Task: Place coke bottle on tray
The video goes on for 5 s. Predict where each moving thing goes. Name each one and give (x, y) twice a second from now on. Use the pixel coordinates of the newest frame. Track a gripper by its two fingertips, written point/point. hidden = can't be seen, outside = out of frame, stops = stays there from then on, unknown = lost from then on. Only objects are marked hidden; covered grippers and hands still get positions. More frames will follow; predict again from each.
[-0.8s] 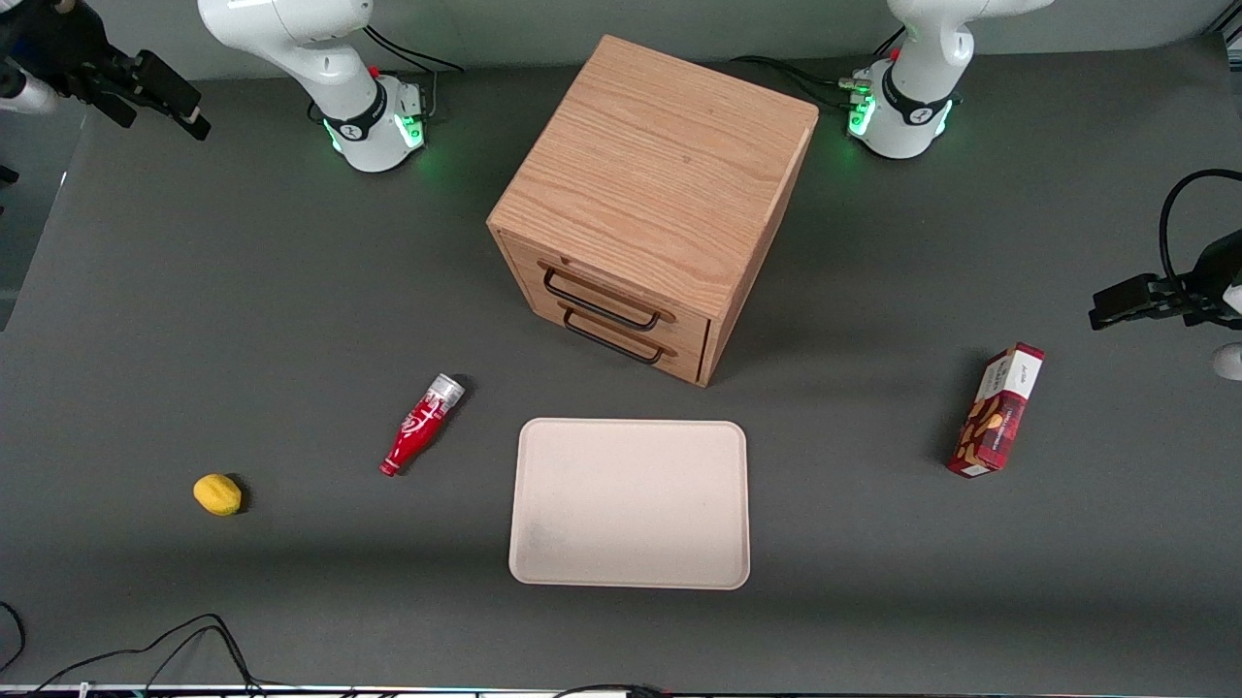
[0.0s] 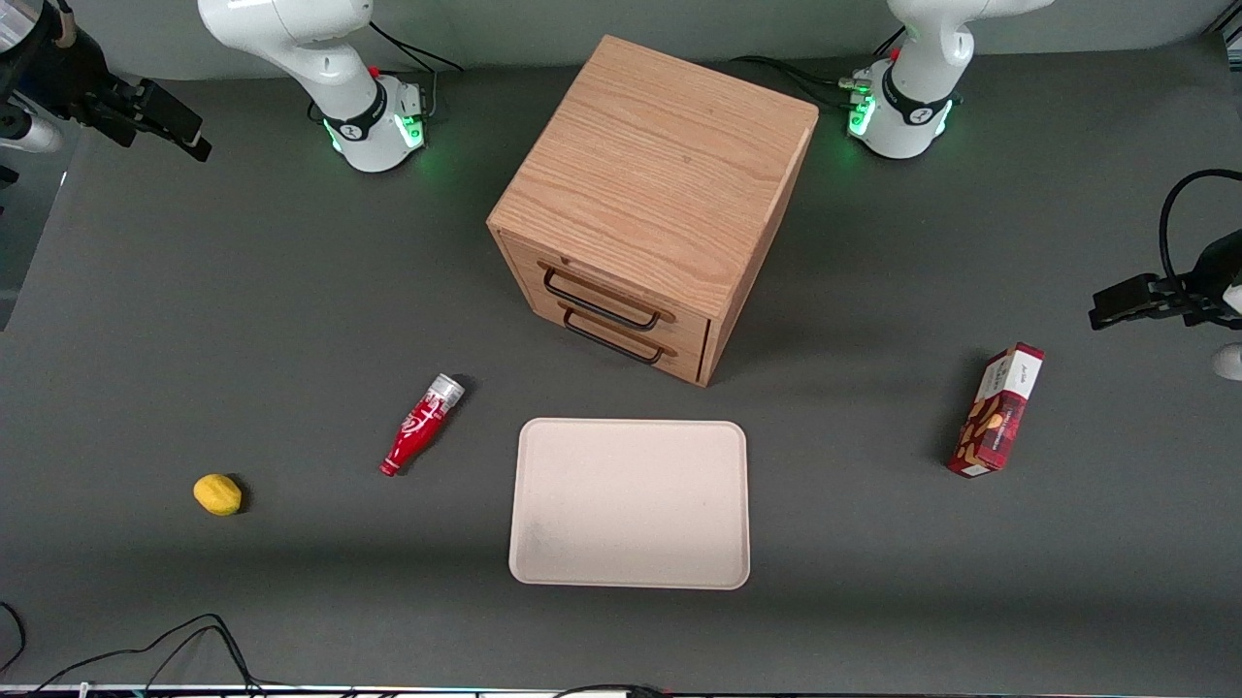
red coke bottle: (423, 423) (423, 423) (423, 423) (423, 423) (424, 424) (420, 426) (433, 441) (497, 478) (536, 501) (557, 508) (586, 514)
gripper: (138, 142)/(207, 155) (219, 222)/(280, 245) (339, 325)/(385, 364) (403, 391)/(439, 427) (418, 403)/(451, 434) (426, 411)/(446, 429) (393, 414)/(420, 430) (464, 448)/(498, 452) (540, 487)/(568, 491) (534, 492)/(573, 499) (528, 489)/(576, 497)

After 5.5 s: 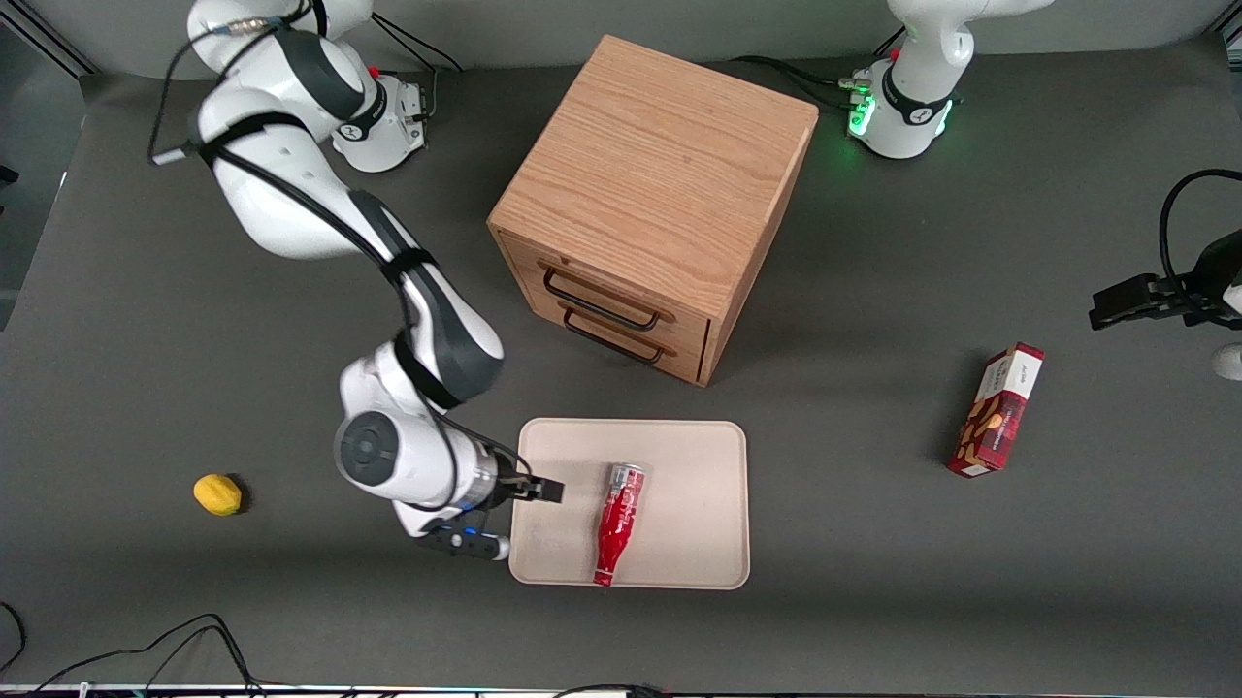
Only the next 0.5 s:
gripper: (505, 488)/(557, 496) (285, 399)/(353, 417)

